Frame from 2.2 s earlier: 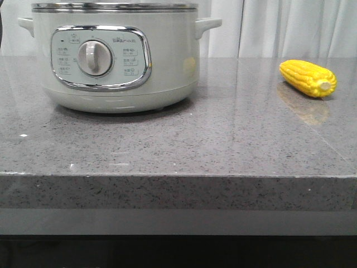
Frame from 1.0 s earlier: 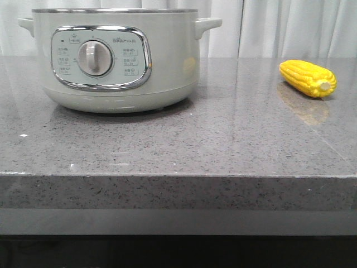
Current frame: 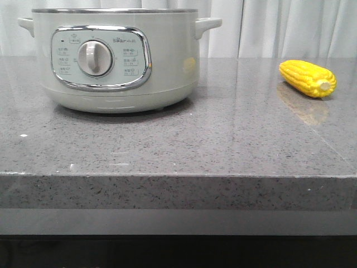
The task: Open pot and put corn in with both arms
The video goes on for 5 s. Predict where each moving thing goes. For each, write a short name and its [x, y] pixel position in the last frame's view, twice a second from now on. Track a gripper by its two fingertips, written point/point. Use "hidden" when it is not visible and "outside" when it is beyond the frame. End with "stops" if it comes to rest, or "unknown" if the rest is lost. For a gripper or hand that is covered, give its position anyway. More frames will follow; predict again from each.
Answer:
yellow corn cob: [308, 79] [308, 79] [308, 79] [308, 79] [309, 67] hidden hidden hidden hidden hidden hidden
robot's right gripper: outside [338, 6]/outside [302, 44]/[338, 44] [291, 78]/[324, 77] [297, 77]/[320, 77] outside outside [127, 1]/[151, 7] [120, 14]/[155, 21] outside outside

